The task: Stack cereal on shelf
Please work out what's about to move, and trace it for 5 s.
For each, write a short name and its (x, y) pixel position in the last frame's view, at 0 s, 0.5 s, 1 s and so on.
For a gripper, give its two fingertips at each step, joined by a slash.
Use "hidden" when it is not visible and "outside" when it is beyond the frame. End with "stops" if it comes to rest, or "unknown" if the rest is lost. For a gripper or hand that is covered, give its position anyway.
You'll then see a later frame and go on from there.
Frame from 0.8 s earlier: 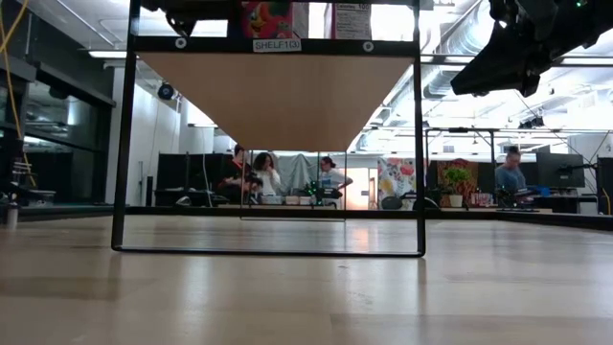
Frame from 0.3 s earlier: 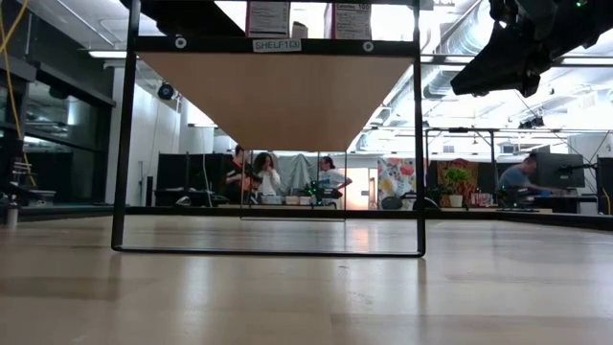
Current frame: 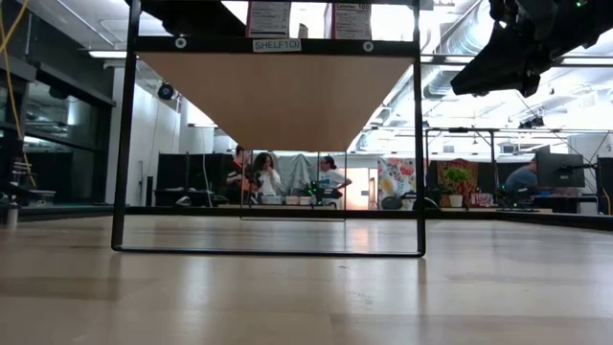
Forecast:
magenta cereal box: (270, 13) (290, 13) (301, 13) stops
robot's left gripper: (257, 22)/(257, 22) (256, 33)/(256, 33) (269, 41)/(269, 41) (270, 43)/(270, 43) outside (159, 19)/(159, 19) (147, 33)/(147, 33) (150, 37)/(150, 37) (148, 38)/(148, 37) (136, 40)/(136, 40) (136, 40)/(136, 40)
robot's right gripper: (452, 84)/(454, 90) (452, 84)/(454, 90) (452, 84)/(454, 90) (452, 84)/(454, 90) (452, 84)/(454, 90) (452, 83)/(453, 89) (479, 92)/(478, 94) (473, 92)/(473, 92) (473, 101)/(473, 101) (467, 121)/(467, 121) (470, 100)/(470, 100)

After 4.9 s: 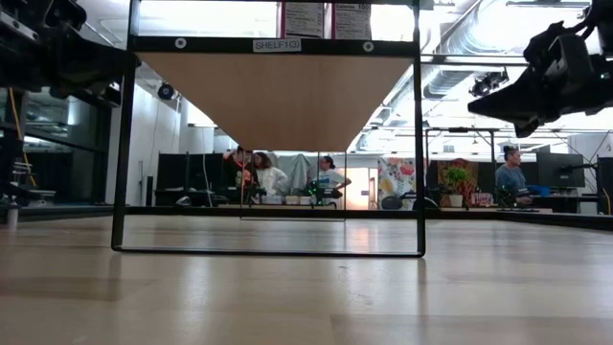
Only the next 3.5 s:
robot's right gripper: (468, 108)/(468, 108) (473, 86)/(473, 86) stops

